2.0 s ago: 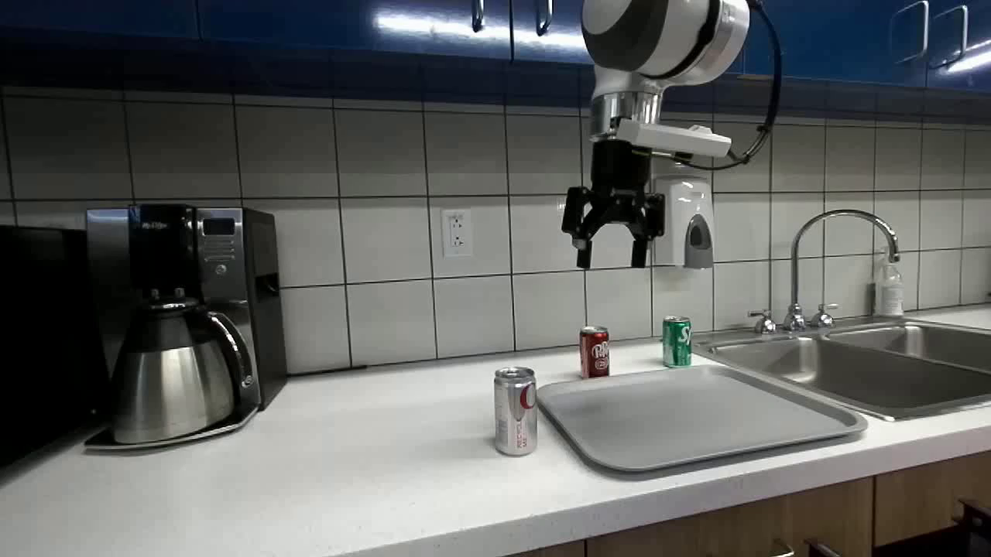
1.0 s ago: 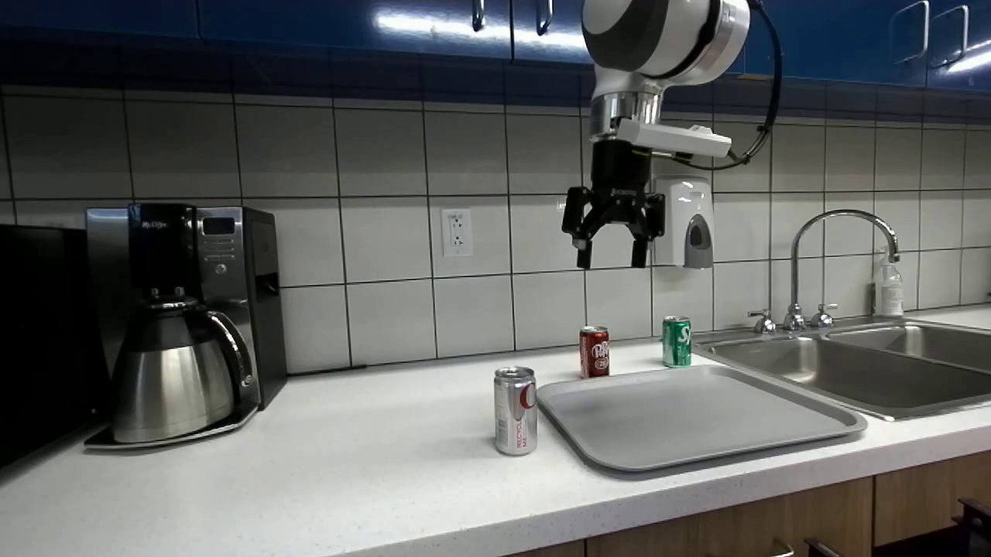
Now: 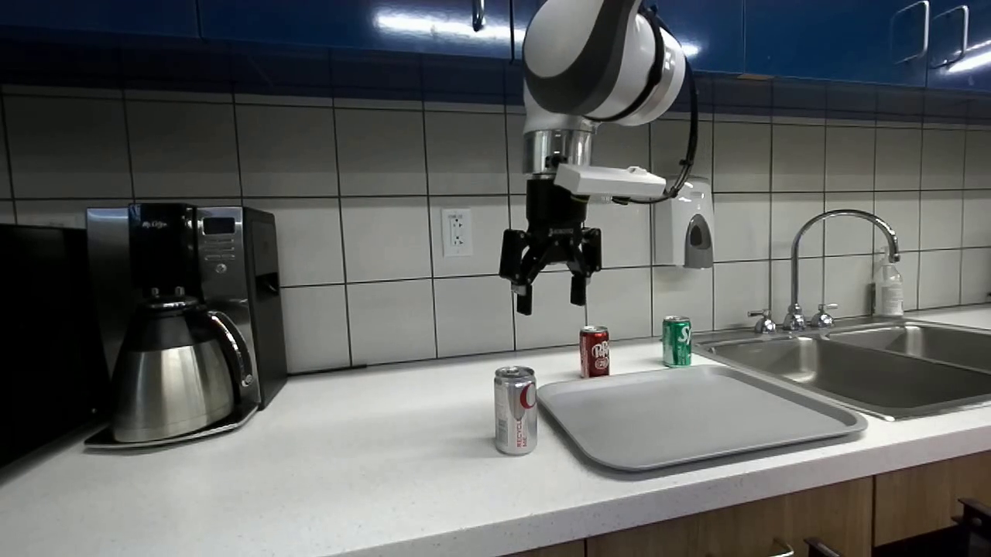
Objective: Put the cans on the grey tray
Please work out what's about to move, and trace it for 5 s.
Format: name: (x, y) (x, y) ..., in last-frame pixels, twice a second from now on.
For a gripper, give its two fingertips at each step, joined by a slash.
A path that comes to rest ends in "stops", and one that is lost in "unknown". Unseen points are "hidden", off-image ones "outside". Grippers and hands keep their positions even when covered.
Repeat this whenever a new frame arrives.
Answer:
gripper: (575, 303)/(528, 312) (556, 327)/(511, 338) (536, 345)/(491, 356) (529, 363)/(485, 377) (531, 375)/(487, 390) (537, 387)/(495, 404) (534, 393)/(494, 412) (526, 392)/(486, 410) (522, 393)/(482, 411) (527, 390)/(487, 409) (533, 394)/(499, 412)

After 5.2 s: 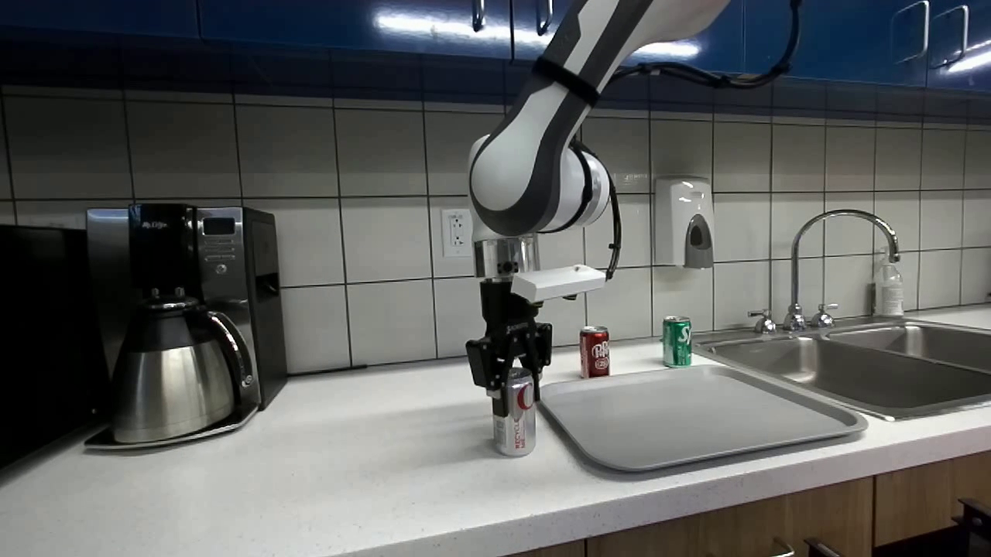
silver Diet Coke can: (514, 412) (524, 398) (534, 385) (549, 375) (580, 379) (598, 386) (616, 394) (630, 401) stops
gripper: (531, 399)/(504, 413) (529, 389)/(502, 403) (535, 362)/(508, 375) (565, 364)/(538, 377) (597, 366)/(569, 379) (629, 373)/(600, 385) (640, 379)/(611, 391) (651, 380)/(613, 395) (653, 371)/(607, 389) (649, 348)/(604, 366) (654, 335)/(608, 353)

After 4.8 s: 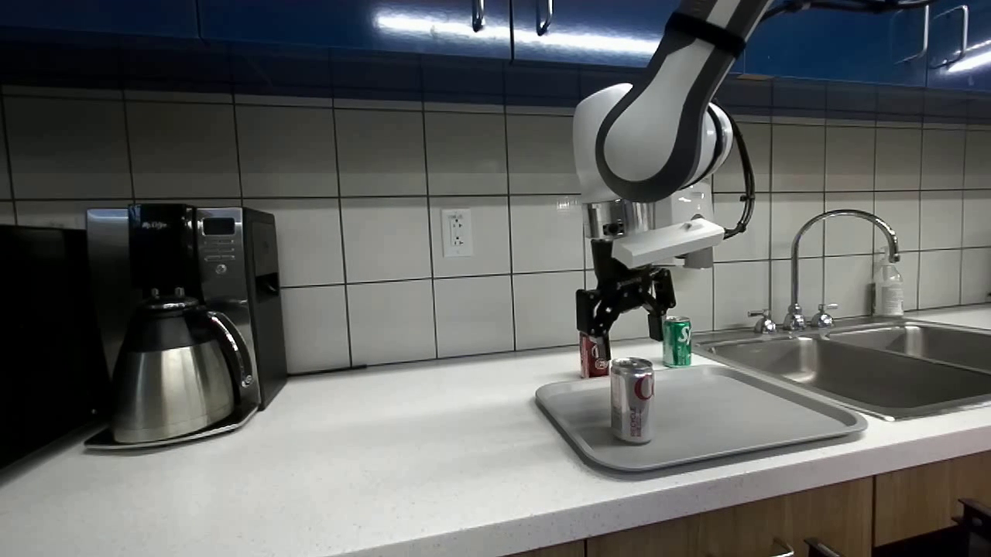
gripper: (653, 338)/(608, 357) (648, 331)/(600, 347) (643, 331)/(595, 346) (643, 334)/(594, 350) (649, 339)/(598, 355) (648, 343)/(598, 355) (642, 344)/(593, 353) (634, 348)/(585, 354) (632, 350)/(585, 354) stops

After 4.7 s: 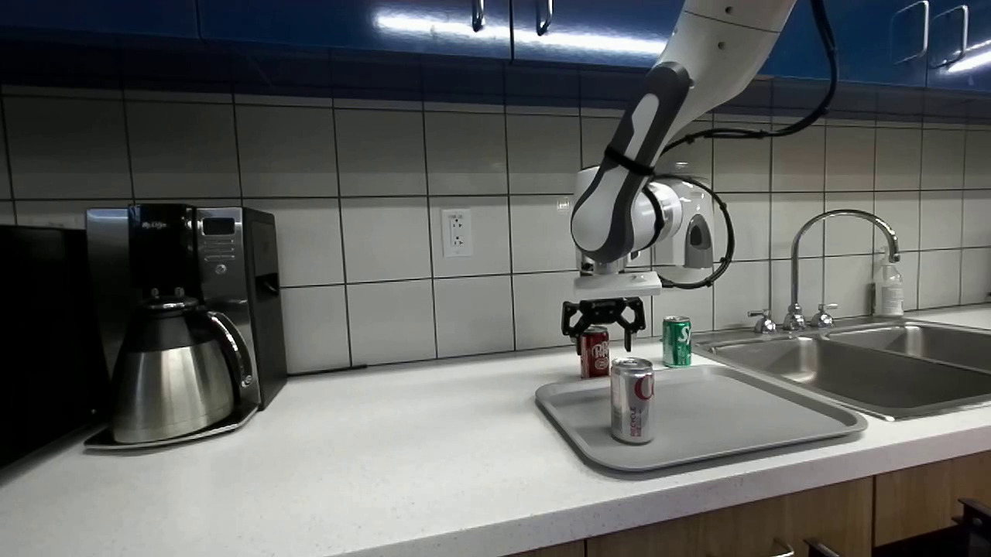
red Dr Pepper can: (595, 353) (595, 353) (596, 353) (596, 353) (593, 351) (589, 347) (598, 348) (609, 349) (621, 351) (630, 358) (633, 363)
gripper: (626, 349)/(581, 354) (621, 350)/(578, 355) (616, 352)/(577, 356) (611, 354)/(582, 357) (609, 353)/(581, 357) (604, 349)/(576, 353) (609, 340)/(581, 344) (622, 343)/(592, 347) (638, 352)/(607, 356) (647, 359)/(615, 364) (650, 363)/(618, 368)

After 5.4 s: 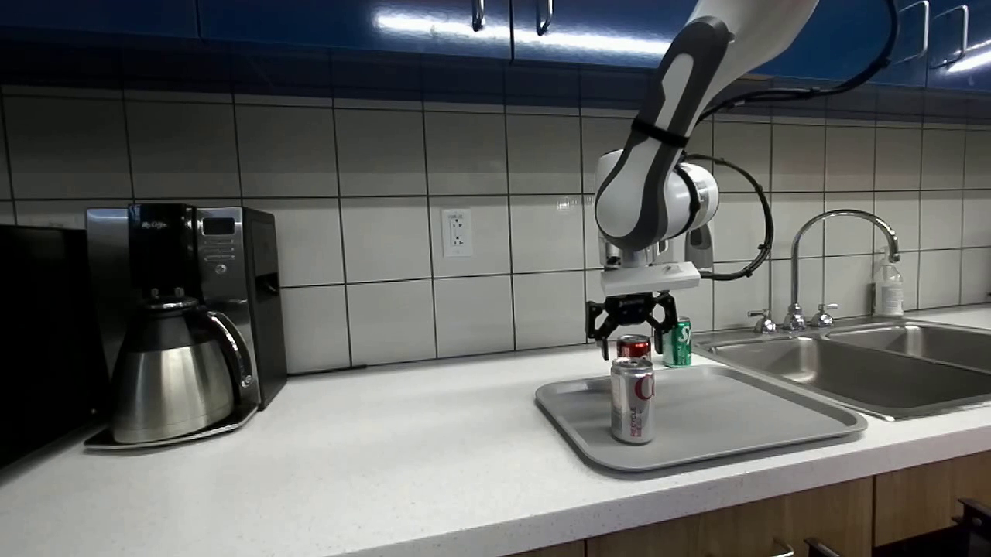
gripper: (656, 351)/(608, 358) (656, 329)/(608, 337) (669, 315)/(621, 322) (692, 312)/(645, 320) (694, 312)/(646, 320) (693, 315)/(645, 323) (694, 322)/(647, 329) (705, 324)/(659, 331) (706, 328)/(661, 334) (699, 329)/(656, 335) (697, 332)/(655, 338)

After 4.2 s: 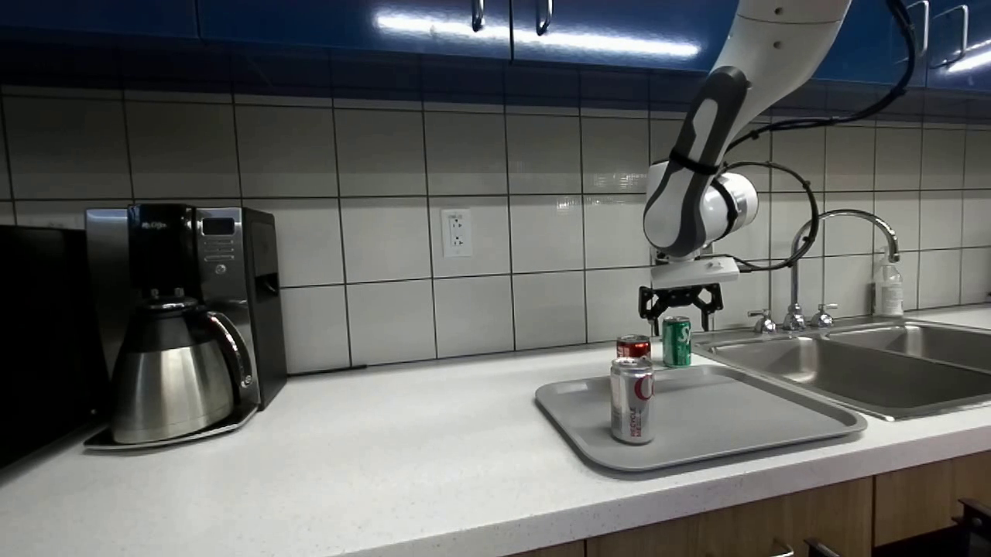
green Sprite can: (677, 342) (677, 342) (677, 342) (677, 342) (677, 342) (676, 341) (674, 339) (667, 329) (658, 326) (669, 337) (679, 344)
gripper: (703, 328)/(659, 334) (698, 330)/(655, 336) (696, 332)/(655, 337) (696, 331)/(655, 336) (696, 334)/(659, 339) (690, 336)/(663, 340) (687, 334)/(661, 337) (679, 326)/(653, 329) (671, 323)/(643, 326) (681, 330)/(653, 335) (691, 337)/(662, 341)

